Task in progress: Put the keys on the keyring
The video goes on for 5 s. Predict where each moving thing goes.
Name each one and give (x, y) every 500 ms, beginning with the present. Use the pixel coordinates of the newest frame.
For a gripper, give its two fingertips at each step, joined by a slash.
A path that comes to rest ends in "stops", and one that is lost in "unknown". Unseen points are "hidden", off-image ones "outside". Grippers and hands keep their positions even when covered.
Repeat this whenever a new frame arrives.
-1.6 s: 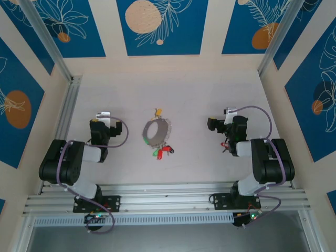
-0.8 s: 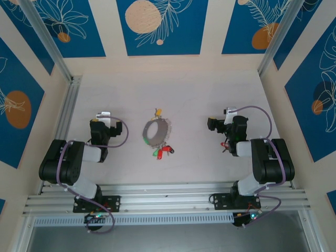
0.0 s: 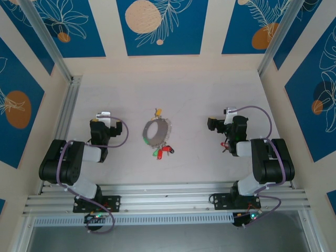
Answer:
robot's left gripper: (99, 120)/(117, 120) (99, 120)/(117, 120) (99, 120)/(117, 120) (99, 120)/(117, 120) (99, 120)/(117, 120) (99, 120)/(117, 120) (99, 120)/(117, 120) (99, 120)/(117, 120) (99, 120)/(117, 120) (101, 119)/(119, 120) (118, 92)/(137, 93)

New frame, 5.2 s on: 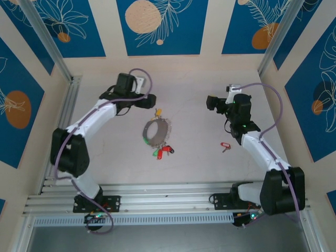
robot's left gripper: (137, 97)/(154, 100) (156, 111)/(165, 114) (164, 116)/(167, 117) (162, 120)/(164, 121) (160, 119)/(164, 122) (161, 117)/(163, 120) (160, 115)/(161, 118) (160, 116)/(162, 119) (160, 116)/(162, 119) (159, 118)/(161, 120) (160, 115)/(161, 118)
robot's right gripper: (216, 95)/(234, 98) (206, 113)/(223, 117) (209, 113)/(225, 118) (211, 111)/(225, 116) (212, 110)/(227, 115) (213, 110)/(227, 115) (213, 109)/(227, 114) stops

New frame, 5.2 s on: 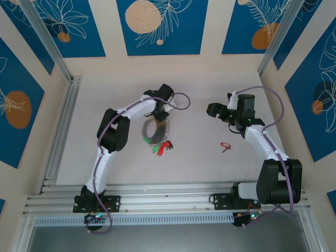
metal keyring plate with tagged keys: (156, 131) (157, 130) (157, 130) (158, 138) (158, 145) (160, 151) (165, 155) (167, 160) (167, 160) (167, 158) (166, 155)
robot's left gripper: (160, 116)/(161, 118) (160, 115)/(160, 116) (160, 116)/(160, 116) (155, 115)/(156, 115) (154, 129)/(155, 129) (158, 139)/(158, 139) (162, 143)/(162, 143) (163, 145)/(163, 146) (163, 146)/(163, 146) (164, 148)/(164, 148) (164, 150)/(164, 150)
robot's right gripper: (212, 107)/(225, 112) (213, 107)/(226, 112) (214, 105)/(227, 110) (212, 107)/(224, 110) (184, 133)/(191, 122) (173, 134)/(175, 127) (171, 139)/(172, 131) (167, 141)/(168, 135) (171, 142)/(171, 138) (168, 143)/(168, 141) (169, 147)/(169, 143)

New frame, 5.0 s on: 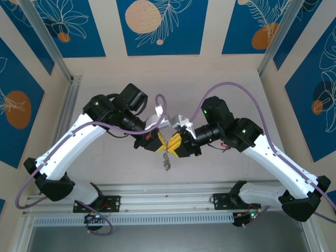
metal keyring plate with tagged keys: (166, 155) (167, 162) (166, 164) (167, 161) (170, 155) (173, 144) (173, 145) (175, 136) (173, 136) (175, 131) (172, 134)
robot's left gripper: (164, 150)/(164, 150) (163, 151)/(163, 151) (162, 154)/(162, 154) (164, 151)/(164, 151) (164, 150)/(164, 150) (170, 133)/(171, 146) (169, 117)/(171, 132) (172, 114)/(173, 122) (173, 112)/(173, 116) (175, 112)/(175, 116) (173, 116)/(173, 116)
robot's right gripper: (169, 147)/(169, 143) (170, 148)/(171, 141) (171, 145)/(172, 137) (170, 147)/(170, 142) (168, 144)/(168, 144) (174, 130)/(174, 130) (177, 119)/(177, 119) (179, 112)/(179, 112) (178, 108)/(178, 108) (179, 106)/(179, 106) (184, 110)/(189, 100)

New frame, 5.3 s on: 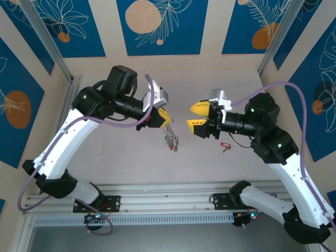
metal keyring plate with tagged keys: (170, 136) (165, 151) (166, 154) (169, 149) (167, 153) (168, 152) (172, 150) (176, 149) (174, 146) (173, 148) (168, 147)
robot's left gripper: (169, 123)/(169, 123) (166, 134)/(166, 135) (167, 137)/(167, 137) (167, 137)/(167, 137) (167, 137)/(167, 137) (166, 138)/(166, 138) (168, 132)/(169, 140) (169, 132)/(169, 142) (175, 131)/(175, 136) (175, 131)/(175, 131) (169, 130)/(169, 130)
robot's right gripper: (188, 115)/(193, 104) (179, 129)/(182, 120) (173, 131)/(176, 122) (171, 131)/(172, 124) (170, 132)/(171, 126) (170, 132)/(170, 130) (174, 131)/(174, 131) (179, 128)/(179, 128) (180, 123)/(180, 123) (180, 121)/(180, 121) (185, 128)/(189, 118)

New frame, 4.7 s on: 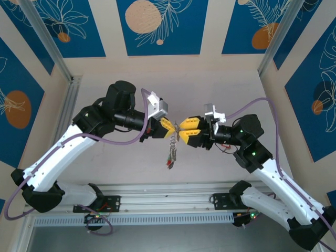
metal keyring plate with tagged keys: (173, 146) (166, 147) (164, 151) (166, 153) (161, 145) (161, 141) (158, 140) (165, 142) (163, 141) (161, 140) (159, 139)
robot's left gripper: (173, 131)/(173, 131) (166, 131)/(166, 131) (161, 143)/(161, 143) (162, 144)/(162, 144) (158, 134)/(158, 134) (157, 129)/(157, 129) (157, 128)/(157, 129) stops
robot's right gripper: (181, 126)/(182, 119) (186, 128)/(193, 119) (216, 123)/(231, 127) (240, 136)/(249, 148) (236, 137)/(244, 147) (232, 136)/(241, 144) (231, 137)/(242, 145) (229, 141)/(240, 149) (216, 143)/(226, 149) (201, 142)/(213, 144) (218, 137)/(230, 137)

